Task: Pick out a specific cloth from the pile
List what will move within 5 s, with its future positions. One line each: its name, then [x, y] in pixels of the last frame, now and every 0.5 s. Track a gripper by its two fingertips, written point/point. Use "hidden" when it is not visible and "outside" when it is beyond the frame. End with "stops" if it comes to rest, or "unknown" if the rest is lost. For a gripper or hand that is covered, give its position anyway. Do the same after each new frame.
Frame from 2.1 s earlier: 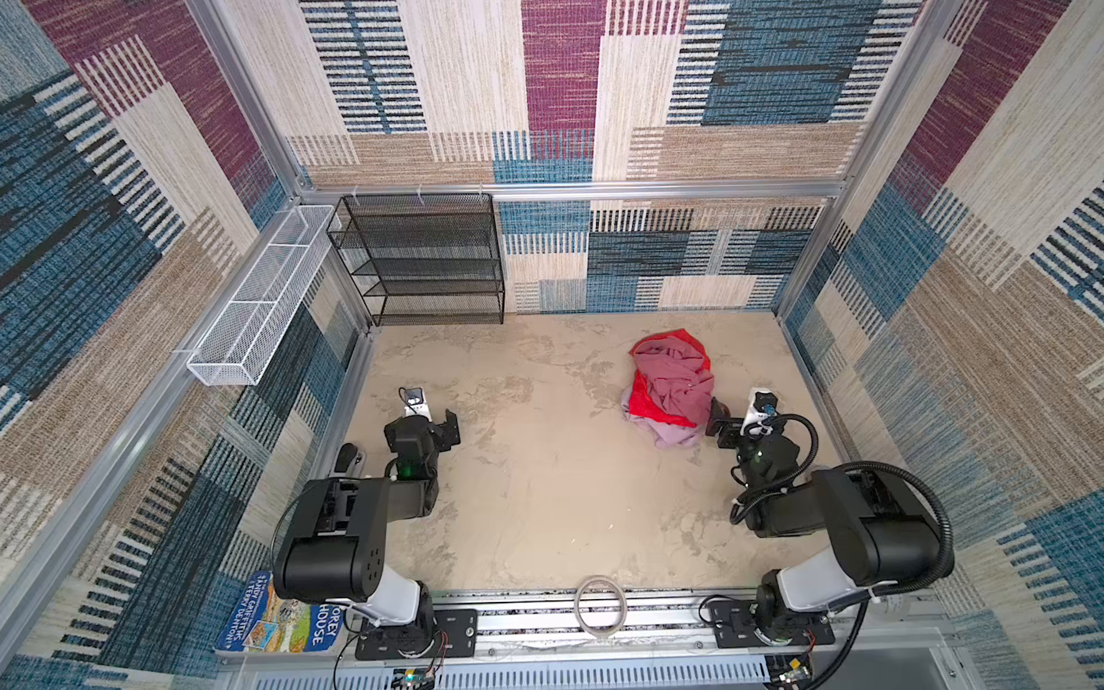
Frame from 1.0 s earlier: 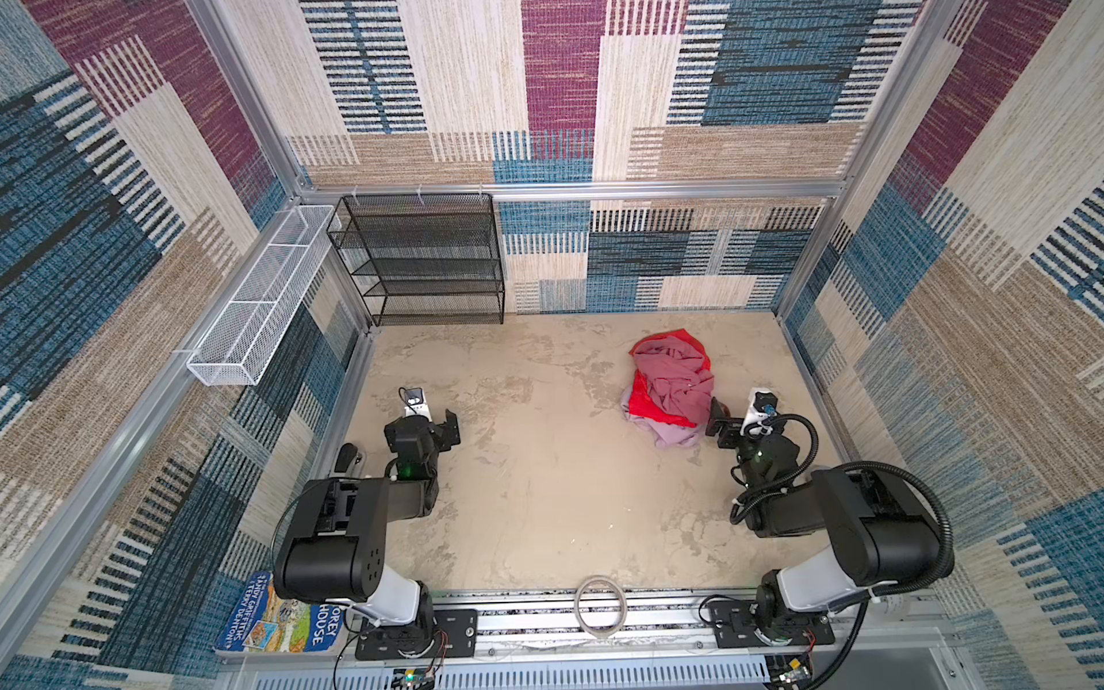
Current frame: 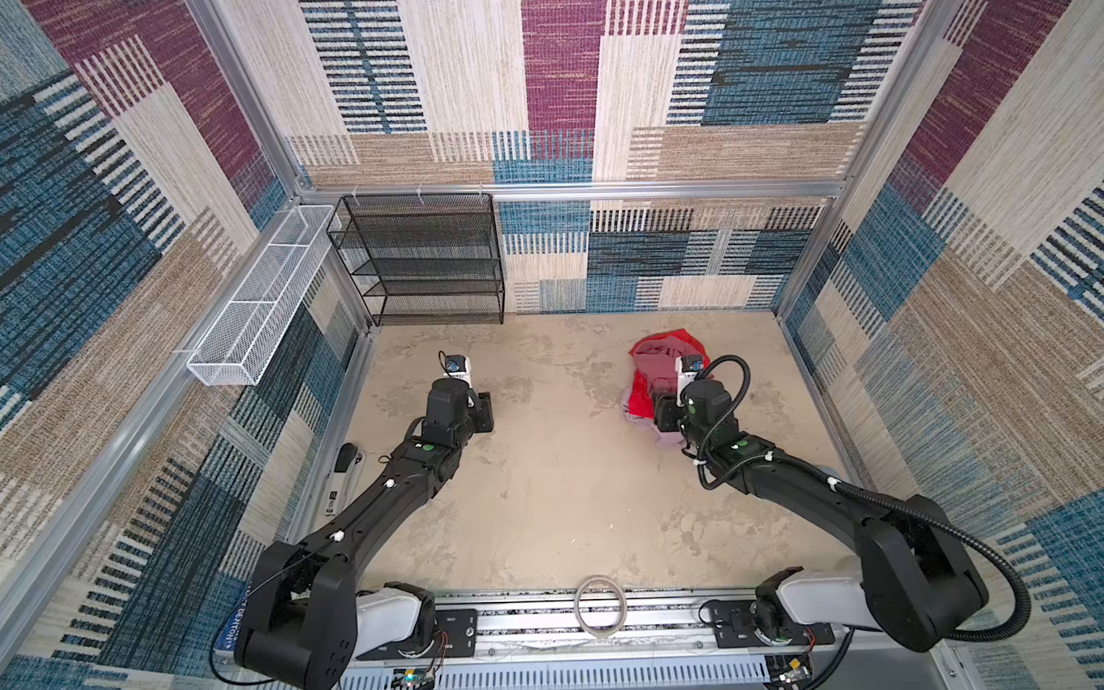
light pink cloth: [666, 409] [666, 409] [666, 409] [666, 409] [673, 402] [709, 411] [731, 415] [737, 389] [711, 345] [644, 324] [551, 335]
red cloth: [666, 381] [666, 381] [666, 381] [666, 381] [666, 374] [676, 371] [673, 385] [673, 397] stops
robot's left gripper: [466, 397]/[488, 395] [472, 411]/[492, 409] [472, 410]/[493, 408] [471, 410]/[491, 408] [468, 409]/[488, 408] [468, 404]/[488, 402] [466, 403]/[486, 401] [463, 396]/[484, 394] [454, 388]/[476, 384] [444, 392]/[466, 389] [430, 396]/[453, 392]
robot's right gripper: [653, 394]/[677, 393] [650, 435]/[673, 435] [657, 437]/[674, 437] [669, 436]/[669, 436] [697, 414]/[698, 414] [724, 377]/[726, 377] [747, 349]/[748, 350] [770, 304]/[771, 305] [762, 247]/[764, 248] [665, 224]/[666, 224] [554, 241]/[555, 240]

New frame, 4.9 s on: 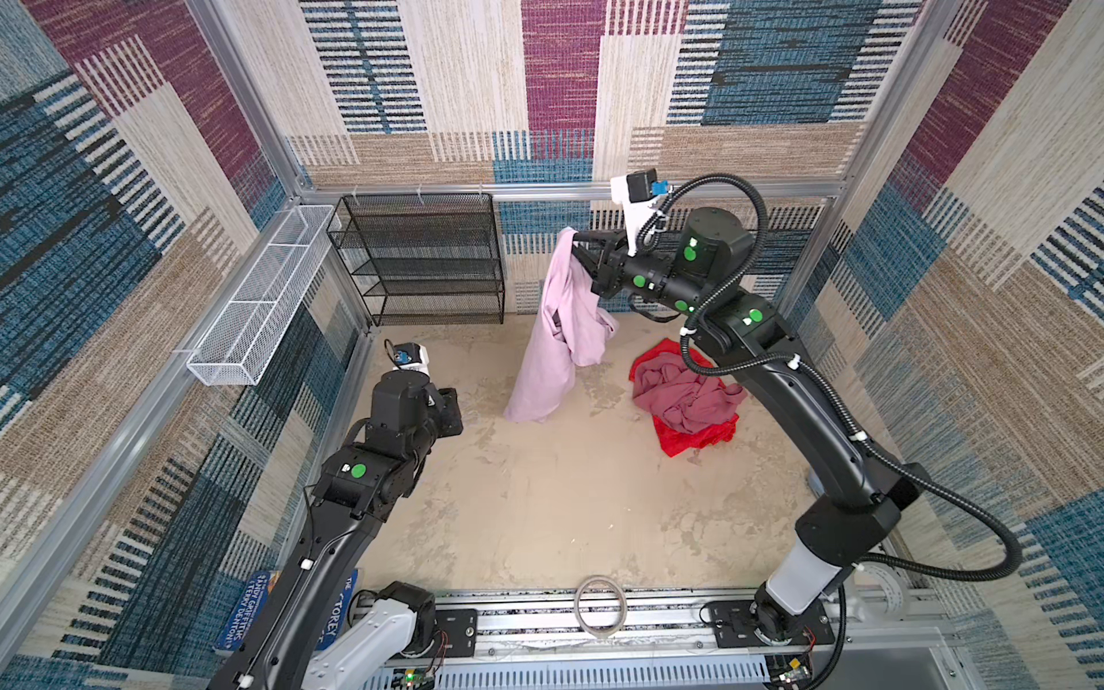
light pink cloth: [557, 331] [514, 358] [486, 386] [473, 402] [471, 405] stops
robot's left gripper: [432, 396]/[455, 392] [418, 400]/[442, 396] [416, 406]/[440, 401] [416, 411]/[440, 407] [426, 417]/[447, 413] [436, 436]/[459, 430] [452, 457]/[475, 449] [459, 457]/[479, 450] [458, 462]/[472, 457] [462, 453]/[463, 452] [443, 447]/[445, 447]
robot's right gripper: [566, 237]/[567, 236] [497, 274]/[498, 273] [473, 310]/[474, 309] [459, 338]/[460, 337] [456, 339]/[458, 339] [485, 329]/[505, 325] [543, 366]/[564, 361] [580, 378]/[602, 376] stops

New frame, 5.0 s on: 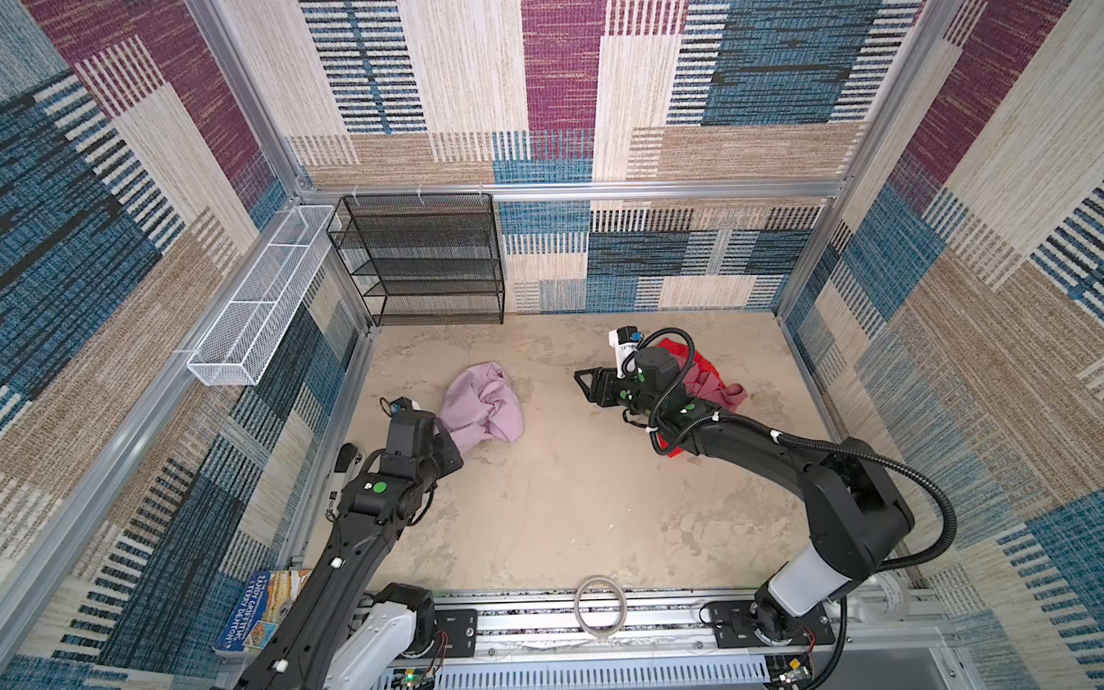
light pink cloth: [478, 411] [469, 435] [469, 435] [469, 435] [469, 435] [469, 435] [469, 435] [474, 433] [480, 433] stops
robot's left gripper: [443, 447]/[445, 447] [431, 449]/[433, 448] [427, 441]/[428, 440] [444, 416]/[446, 415] [467, 379]/[468, 378] [488, 377]/[489, 376] [484, 385]/[498, 377] [487, 396]/[504, 387] [499, 429]/[524, 423] [503, 437]/[516, 435] [501, 424]/[501, 424]
robot's right gripper: [575, 375]/[596, 374] [578, 373]/[598, 372] [580, 376]/[599, 374] [580, 377]/[599, 375] [581, 373]/[601, 371] [583, 377]/[603, 376] [587, 381]/[608, 380] [593, 379]/[614, 379] stops

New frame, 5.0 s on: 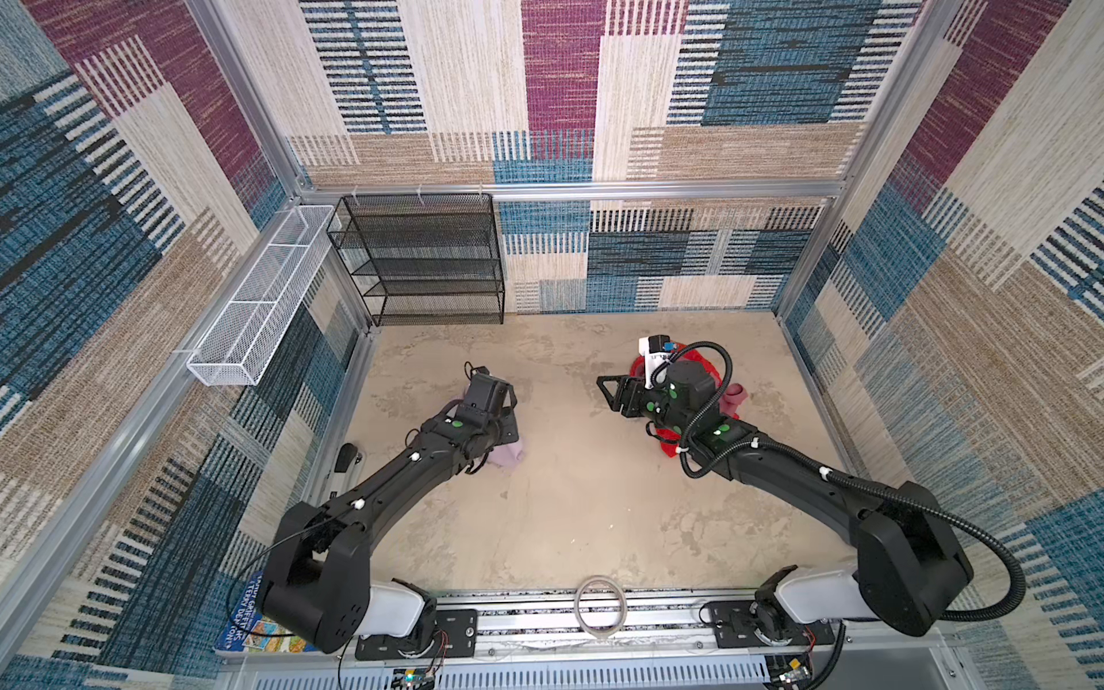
light pink cloth: [483, 430] [475, 425] [474, 423] [474, 423] [474, 423] [457, 407] [431, 397] stops
robot's left gripper: [501, 424]/[502, 424] [453, 416]/[453, 416] [444, 417]/[460, 411] [458, 432]/[474, 427] [463, 431]/[473, 427] [444, 416]/[452, 411] [419, 404]/[426, 398] [426, 385]/[436, 378] [424, 404]/[466, 391] [409, 424]/[454, 417] [412, 424]/[456, 421]
robot's right gripper: [598, 380]/[619, 380] [597, 381]/[618, 382] [596, 379]/[617, 379] [590, 382]/[611, 383] [591, 378]/[611, 378] [583, 370]/[604, 370] [580, 366]/[601, 366] [589, 362]/[611, 361] [677, 368]/[718, 374] [720, 399]/[765, 409] [720, 401]/[767, 409]

